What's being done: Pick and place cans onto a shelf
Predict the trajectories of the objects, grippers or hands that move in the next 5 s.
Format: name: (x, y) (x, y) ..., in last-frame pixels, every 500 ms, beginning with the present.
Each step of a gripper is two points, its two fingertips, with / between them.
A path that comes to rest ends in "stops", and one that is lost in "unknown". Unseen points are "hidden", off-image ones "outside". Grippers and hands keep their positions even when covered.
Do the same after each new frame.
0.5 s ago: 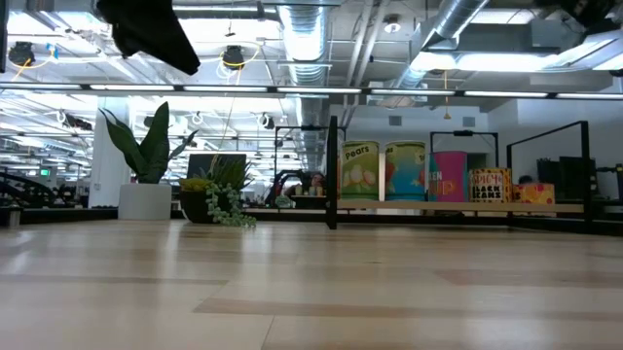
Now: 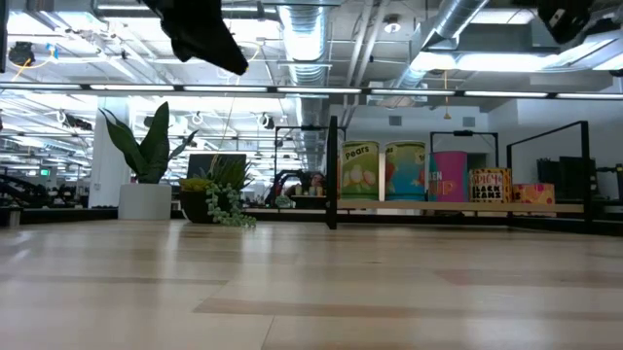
robot's left gripper: (244, 71)/(245, 68) (247, 92)/(247, 86) (226, 85)/(225, 80) (208, 117)/(208, 113) (177, 153)/(177, 151) (152, 127)/(150, 123) stops
robot's right gripper: outside (489, 9)/(485, 13) (481, 62)/(478, 66) (463, 115)/(461, 117) (464, 144)/(463, 145) (464, 151)/(463, 153) (481, 144)/(479, 146) stops

